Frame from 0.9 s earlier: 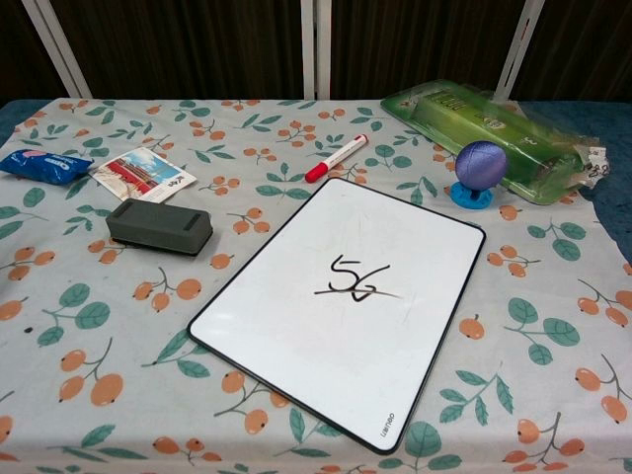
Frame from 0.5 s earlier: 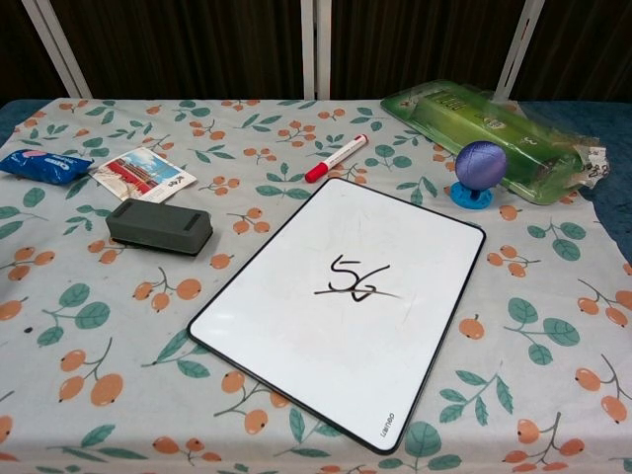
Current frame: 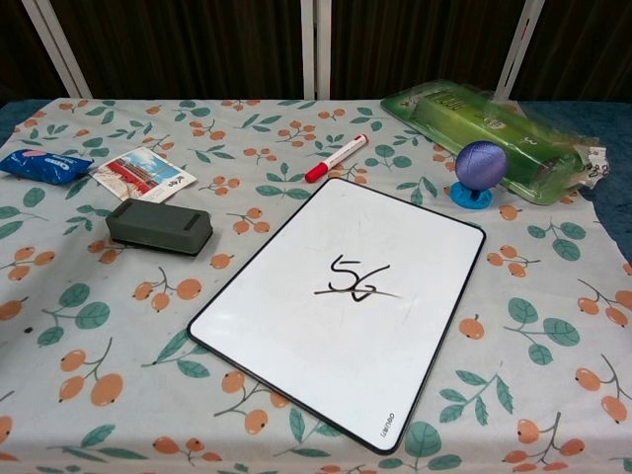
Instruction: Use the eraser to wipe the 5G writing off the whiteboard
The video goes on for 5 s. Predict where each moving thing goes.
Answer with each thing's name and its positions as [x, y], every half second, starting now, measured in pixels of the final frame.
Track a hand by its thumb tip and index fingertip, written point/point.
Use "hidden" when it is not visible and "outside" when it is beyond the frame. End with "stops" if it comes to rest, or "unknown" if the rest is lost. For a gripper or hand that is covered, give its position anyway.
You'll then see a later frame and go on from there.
dark grey eraser: [159, 227] [159, 227] [159, 227] [159, 227] [158, 229] [157, 229] [169, 220] [244, 235] [293, 287] [323, 295] [340, 275]
five-fingered robot hand: outside [98, 255]/[160, 174] [132, 252]/[178, 194] [148, 249]/[185, 204] [150, 246]/[182, 209] [149, 245]/[180, 210] [162, 237]/[192, 200] [234, 254]/[269, 214] [282, 308]/[321, 268] [314, 316]/[350, 277] [332, 296]/[364, 257]

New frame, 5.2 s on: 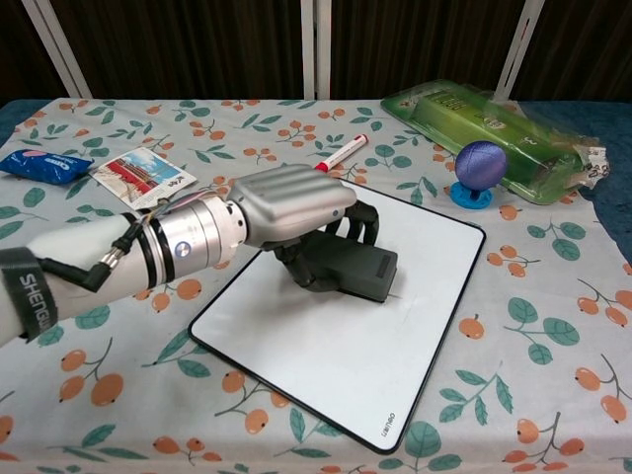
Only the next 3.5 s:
dark grey eraser: [346, 266] [338, 239] [354, 249] [370, 282] [317, 284] [189, 229] [96, 217] [87, 228]
five-fingered robot hand: [338, 286]/[368, 248] [332, 258]/[360, 222] [349, 268]/[376, 230] [361, 302]/[392, 262] [306, 305]/[344, 265] [182, 250]/[215, 210] [88, 236]/[129, 184] [39, 227]/[72, 138]

